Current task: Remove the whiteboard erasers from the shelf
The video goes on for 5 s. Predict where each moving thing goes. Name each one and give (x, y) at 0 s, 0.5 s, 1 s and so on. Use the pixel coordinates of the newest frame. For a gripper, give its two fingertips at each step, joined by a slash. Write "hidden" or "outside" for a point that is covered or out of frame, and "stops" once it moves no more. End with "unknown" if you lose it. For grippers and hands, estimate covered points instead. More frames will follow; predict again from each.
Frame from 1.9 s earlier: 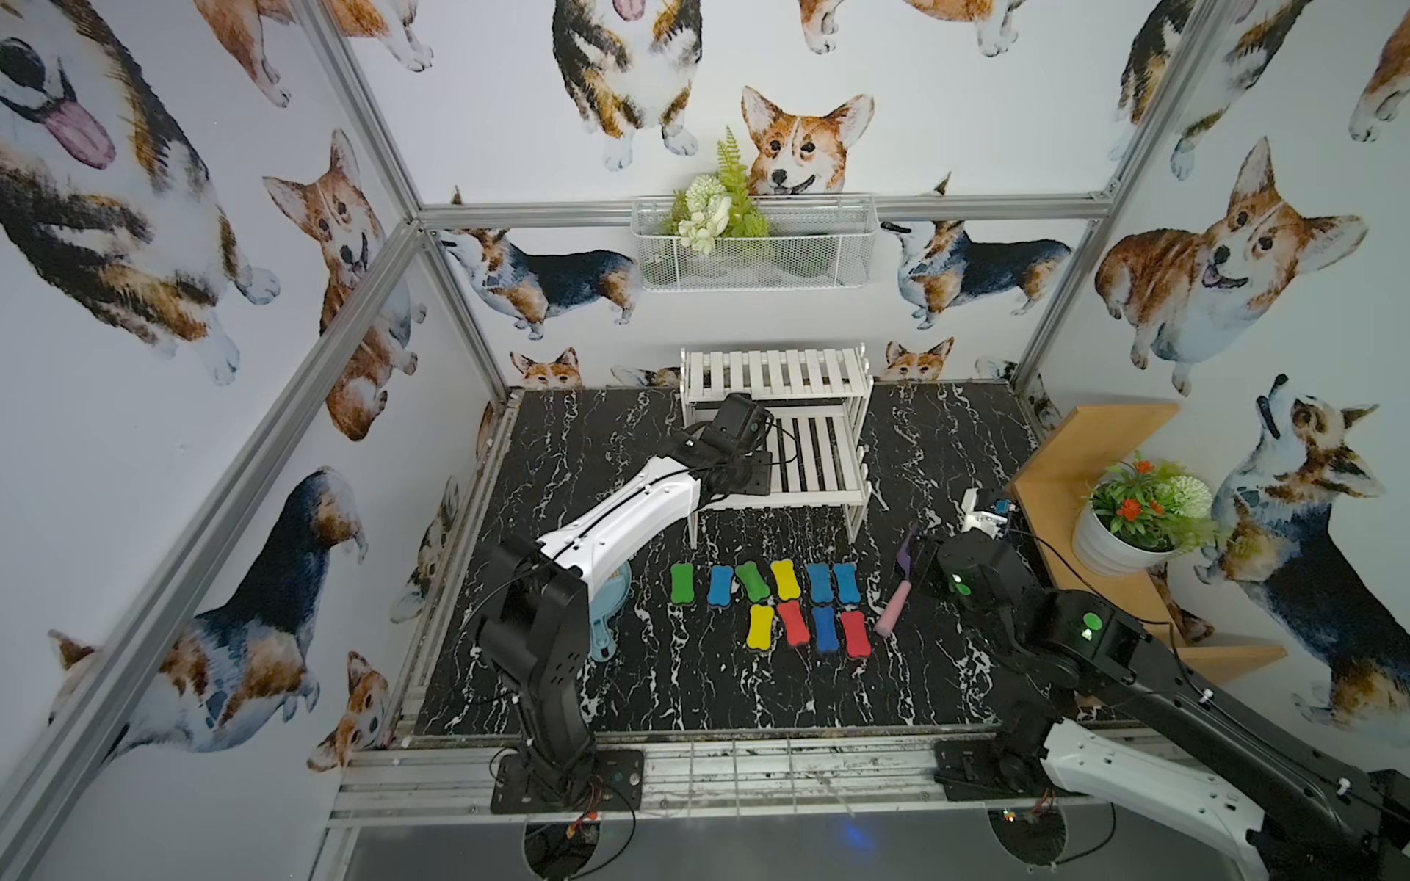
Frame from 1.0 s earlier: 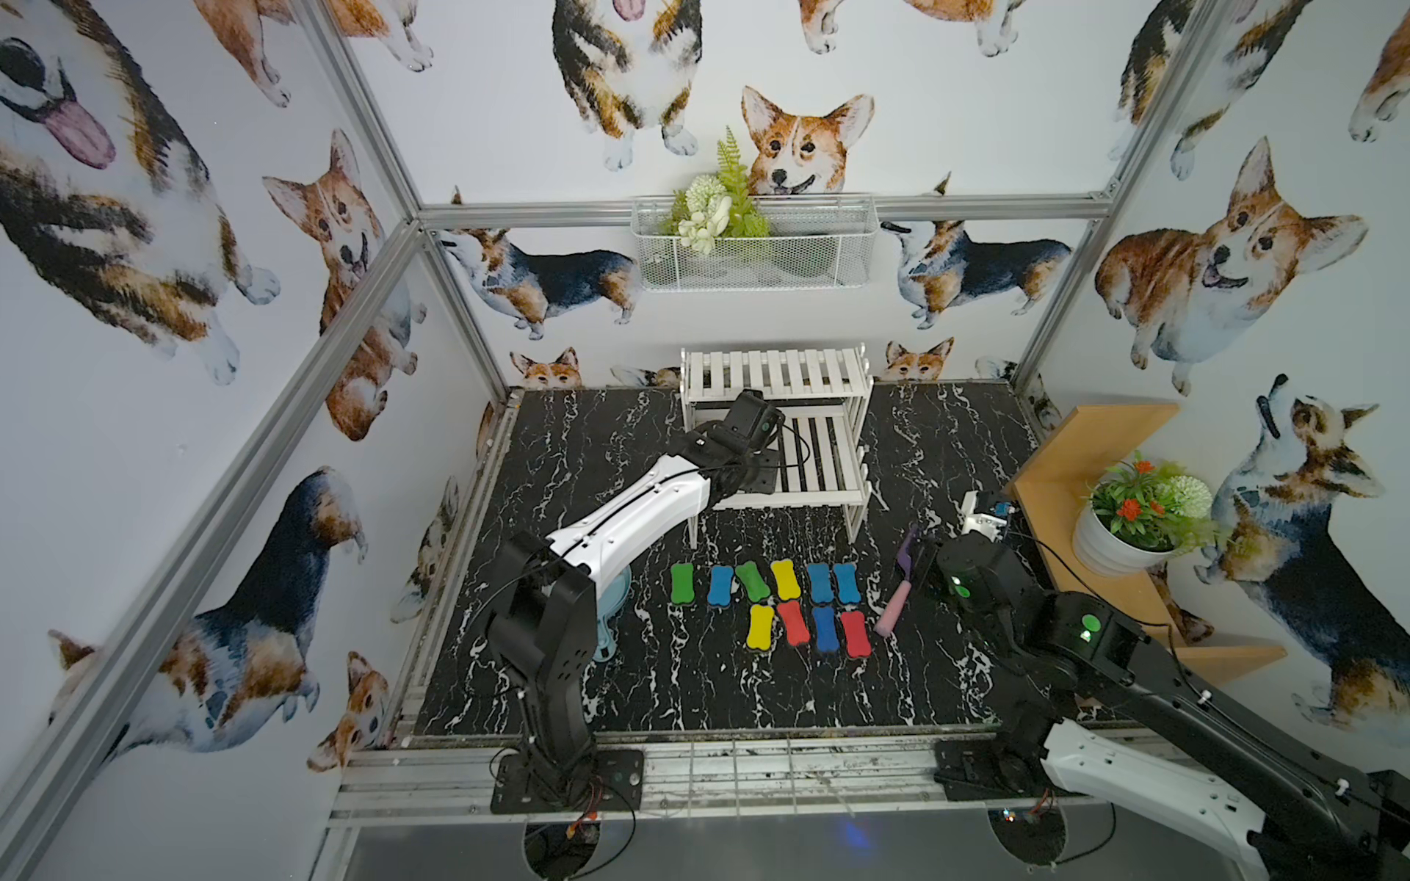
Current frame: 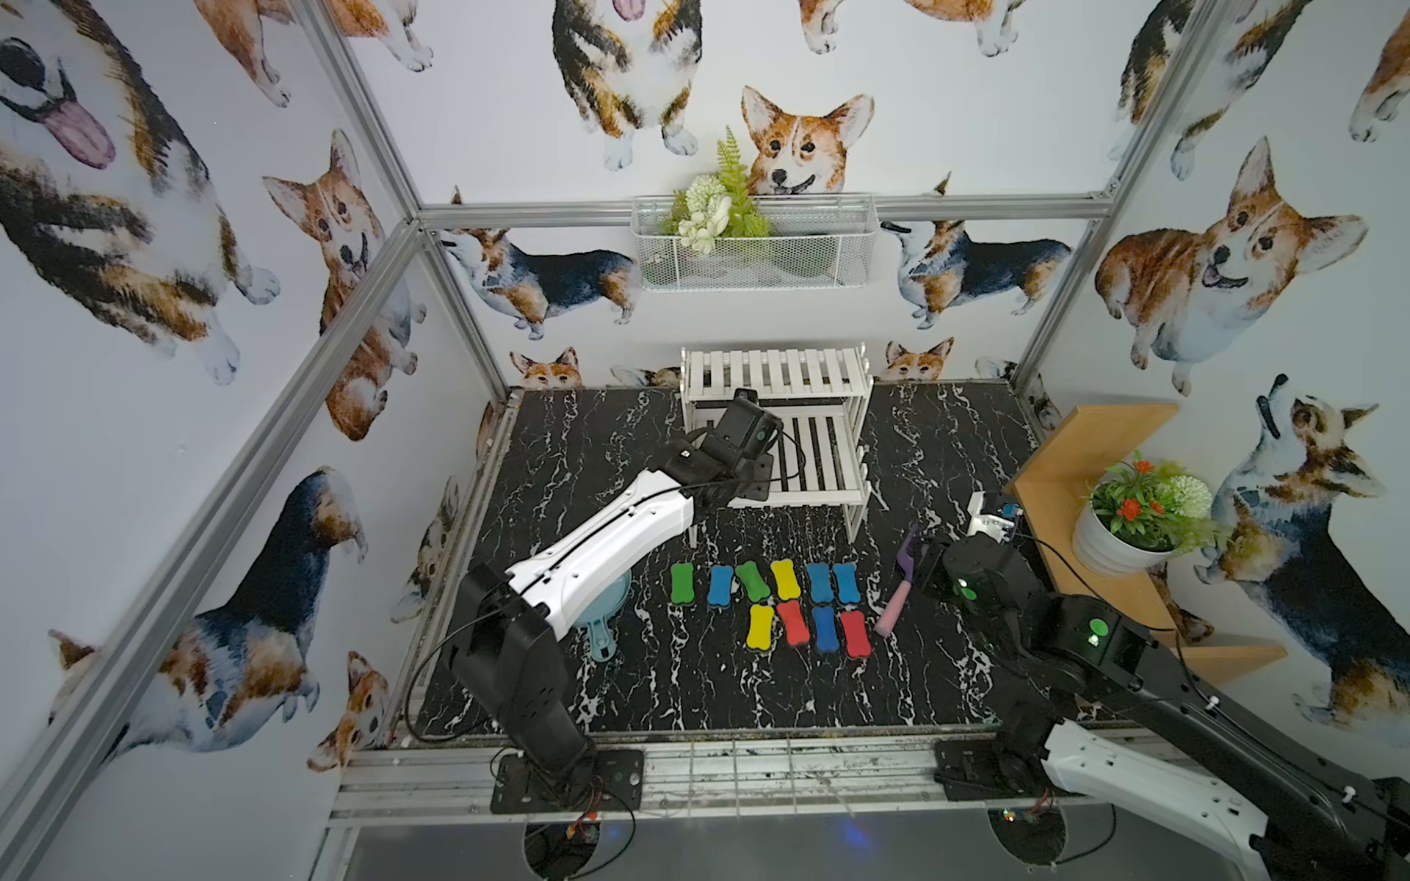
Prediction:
left gripper: (732, 469)/(754, 474) (698, 581)/(720, 588) (709, 619)/(732, 623) (713, 623)/(738, 627) (708, 605)/(746, 613) (676, 501)/(716, 506) (691, 472)/(730, 476) (700, 465)/(737, 470) stops

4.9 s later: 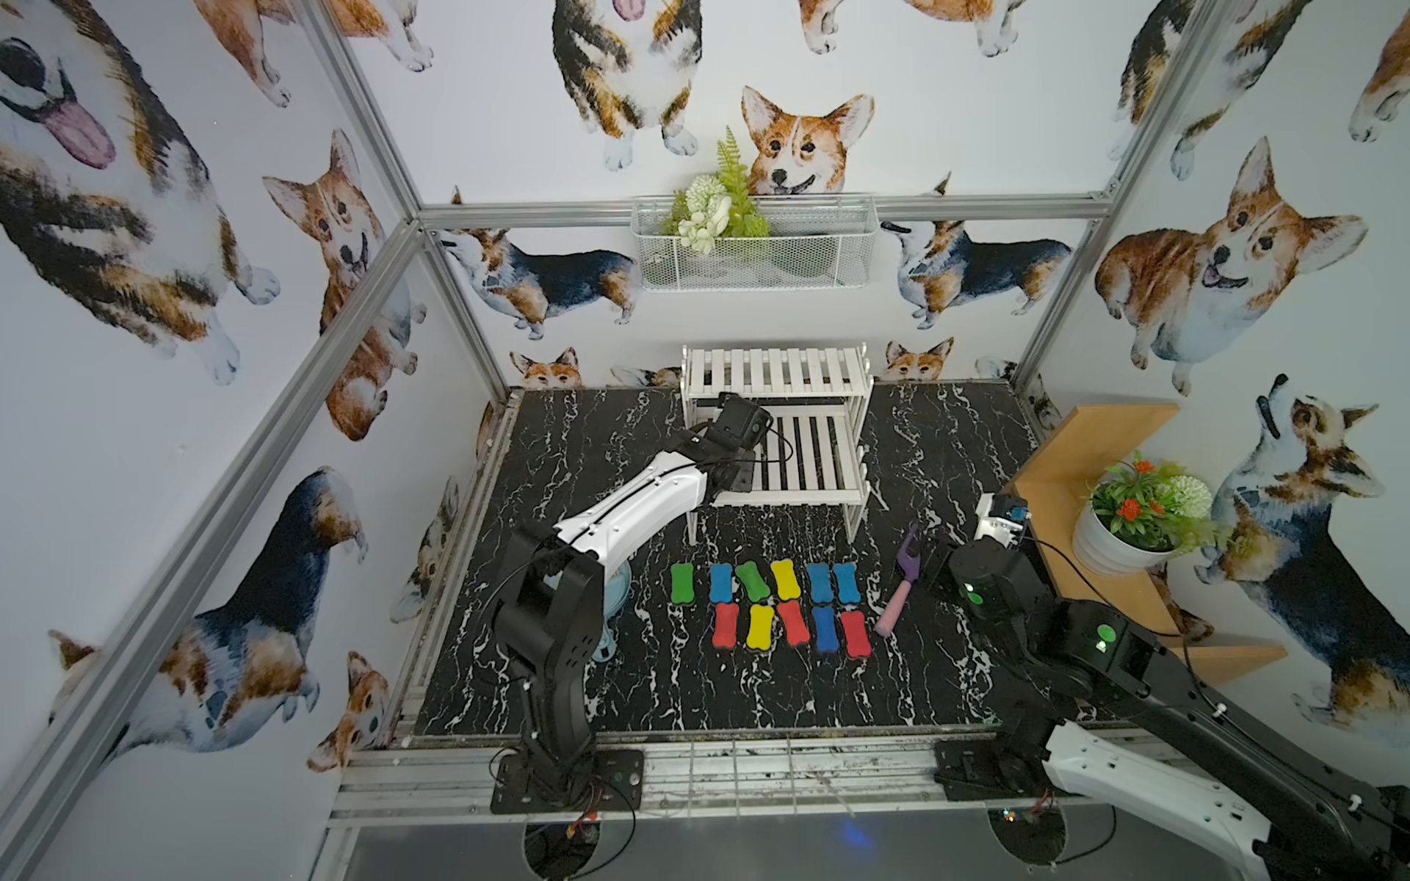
left gripper: (709, 460)/(732, 465) (692, 502)/(714, 509) (670, 621)/(692, 628) (672, 623)/(694, 629) (674, 625)/(697, 630) (665, 621)/(703, 628) (633, 532)/(671, 539) (588, 498)/(636, 499) (547, 525)/(613, 519) stops
right gripper: (932, 551)/(974, 568) (932, 551)/(974, 568) (925, 548)/(967, 566) (924, 545)/(967, 563) (923, 542)/(967, 559) (923, 540)/(967, 557) (916, 535)/(965, 553) (916, 532)/(968, 551) (920, 531)/(975, 553) (913, 528)/(972, 547) (902, 511)/(963, 523)

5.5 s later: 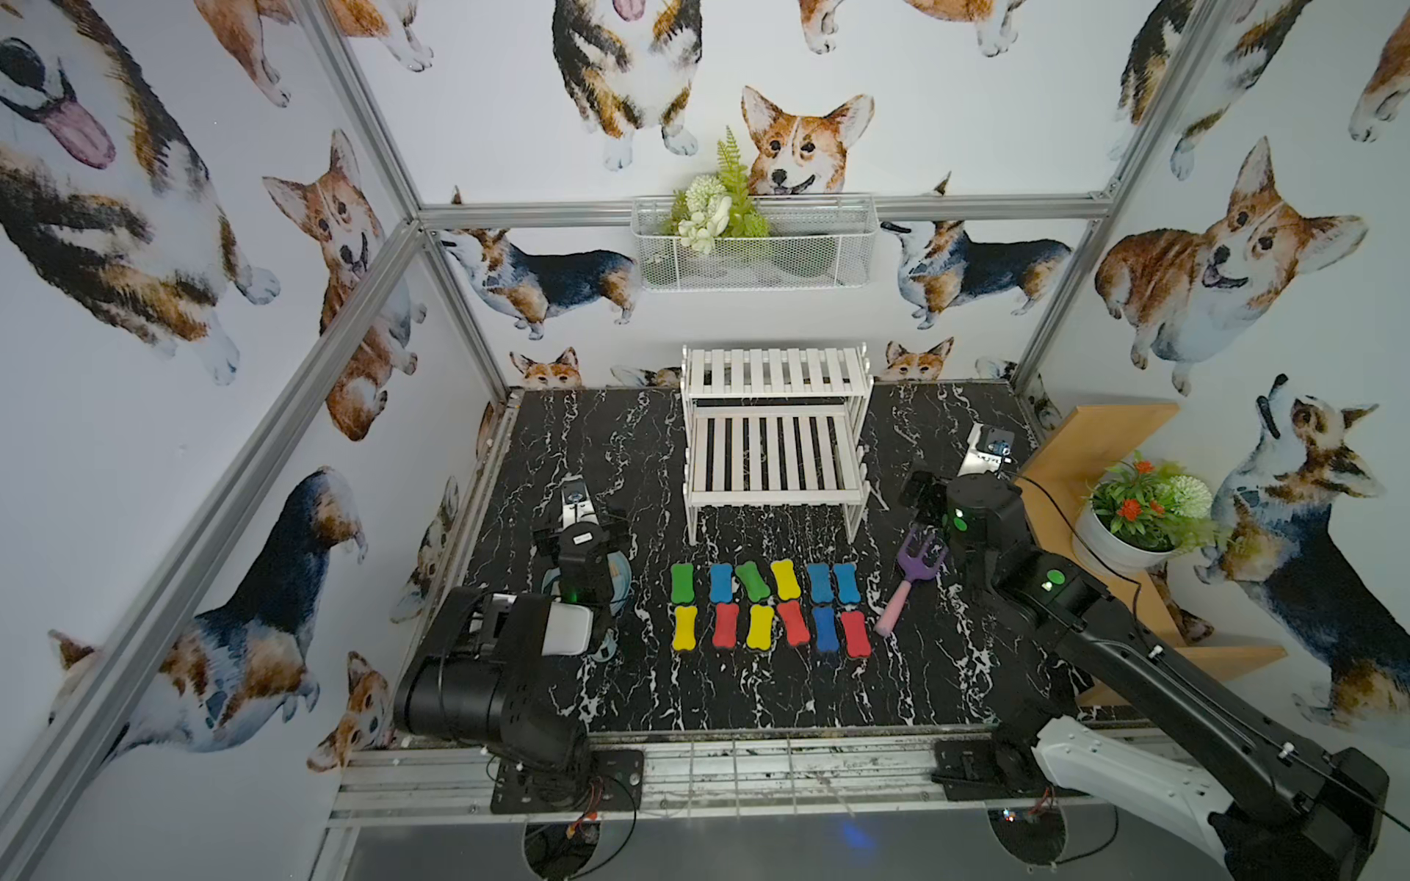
right gripper: (914, 480)/(974, 493) (910, 487)/(969, 498) (941, 526)/(1009, 533) stops

